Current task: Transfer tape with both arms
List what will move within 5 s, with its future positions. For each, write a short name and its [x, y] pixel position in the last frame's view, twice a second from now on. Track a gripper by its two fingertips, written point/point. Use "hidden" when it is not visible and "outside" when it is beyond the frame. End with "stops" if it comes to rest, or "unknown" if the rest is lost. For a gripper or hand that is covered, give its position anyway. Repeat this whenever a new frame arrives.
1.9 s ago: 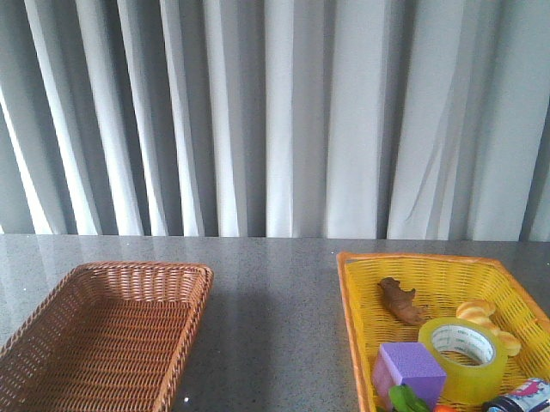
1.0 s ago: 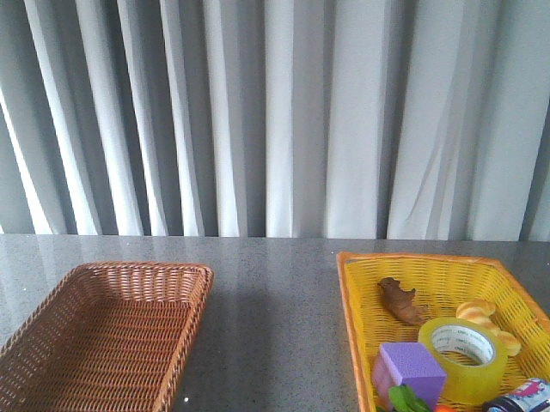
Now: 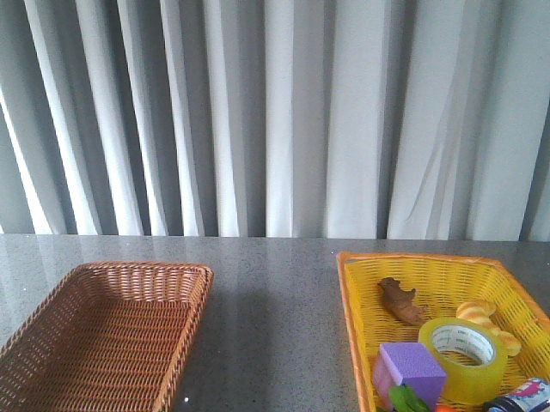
yellow tape roll: [462, 360] [462, 360] [462, 360] [462, 360] [462, 360] [462, 360] [460, 360] [459, 304] [391, 292] [273, 322] [274, 340]
robot's left gripper: outside outside outside outside/[8, 236] outside/[13, 256] outside/[15, 263] outside/[15, 263] outside/[15, 263] outside/[15, 263] outside/[16, 269] outside/[16, 271]
robot's right gripper: outside [546, 304]/[547, 304] [544, 300]/outside [515, 292]/outside [467, 294]/[513, 295] [465, 351]/[510, 354] [473, 361]/[502, 365] [489, 335]/[505, 336] [391, 224]/[405, 222] [294, 308]/[306, 303] [294, 351]/[305, 345]

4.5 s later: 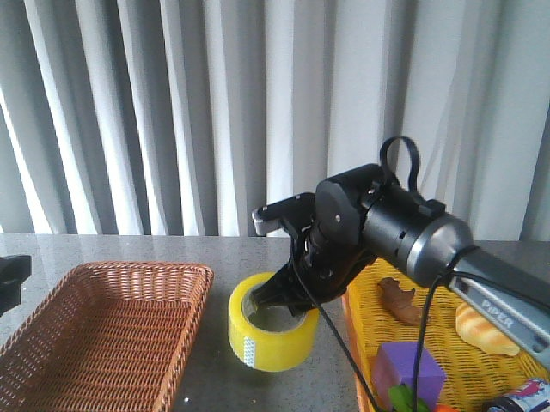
yellow tape roll: [273, 322] [274, 339] [275, 357] [275, 367] [275, 367] [275, 367] [275, 367] [275, 367] [274, 369] [272, 317] [197, 233]
robot's left gripper: outside/[16, 269] outside/[16, 271] outside/[16, 275] outside/[34, 277] outside/[42, 276] [126, 188]/[170, 199] [238, 299]/[272, 313] [236, 330]/[269, 342] [240, 347]/[265, 357] [249, 329]/[260, 333] [152, 209]/[165, 212]
robot's right gripper: [294, 305]/[306, 300] [294, 351]/[305, 345] [271, 299]/[304, 287] [454, 116]/[503, 111] outside outside outside stops

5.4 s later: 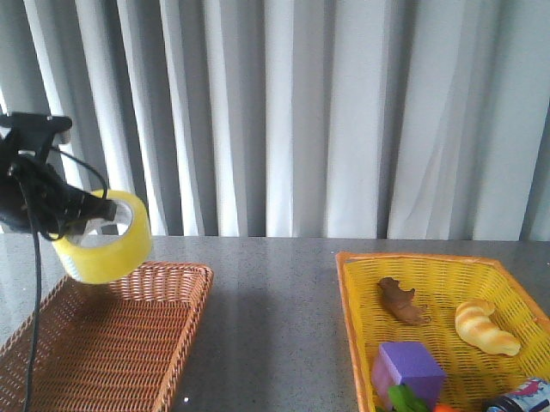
yellow tape roll: [102, 237] [112, 337] [116, 344] stops
robot's left gripper: [71, 226]/[85, 227] [82, 327]/[95, 328] [75, 327]/[113, 328] [49, 157]/[70, 156] outside outside outside outside outside stops

